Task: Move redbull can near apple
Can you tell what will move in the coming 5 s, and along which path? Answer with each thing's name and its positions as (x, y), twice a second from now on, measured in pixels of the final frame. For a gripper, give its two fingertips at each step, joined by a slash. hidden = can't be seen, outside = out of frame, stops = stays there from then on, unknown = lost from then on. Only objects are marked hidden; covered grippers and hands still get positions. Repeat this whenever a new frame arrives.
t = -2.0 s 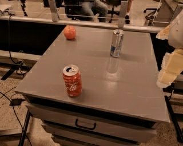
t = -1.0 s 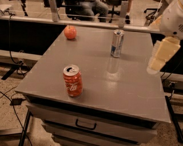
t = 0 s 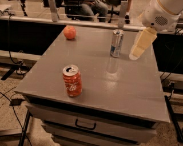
robot gripper with yellow fingers: (132, 58)/(138, 18) (128, 53)/(136, 17) (123, 50)/(132, 18) (121, 48)/(130, 18) (118, 45)/(128, 18) (115, 44)/(126, 19) (113, 45)/(124, 22) (112, 44)/(121, 25) (112, 42)/(117, 30) (112, 40)/(115, 33) (112, 40)/(115, 33)

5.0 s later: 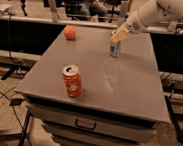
silver and blue Red Bull can: (116, 44) (112, 43) (105, 40) (99, 36) (94, 35) (91, 34) (87, 34) (81, 31) (80, 31) (79, 32) (78, 32)
robot gripper with yellow fingers: (112, 40)/(115, 33) (108, 39)/(111, 32) (102, 36)/(105, 29) (97, 32)/(99, 26) (92, 30)/(95, 24) (88, 30)/(91, 24) (84, 30)/(87, 24) (77, 27)/(80, 21) (76, 27)/(79, 21) (75, 28)/(79, 22) (74, 32)/(80, 20)

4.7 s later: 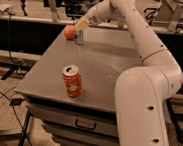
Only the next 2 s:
robot gripper with yellow fingers: (75, 29)/(78, 23) (73, 33)/(80, 19) (74, 34)/(82, 16) (77, 33)/(86, 13) (83, 28)/(91, 7)

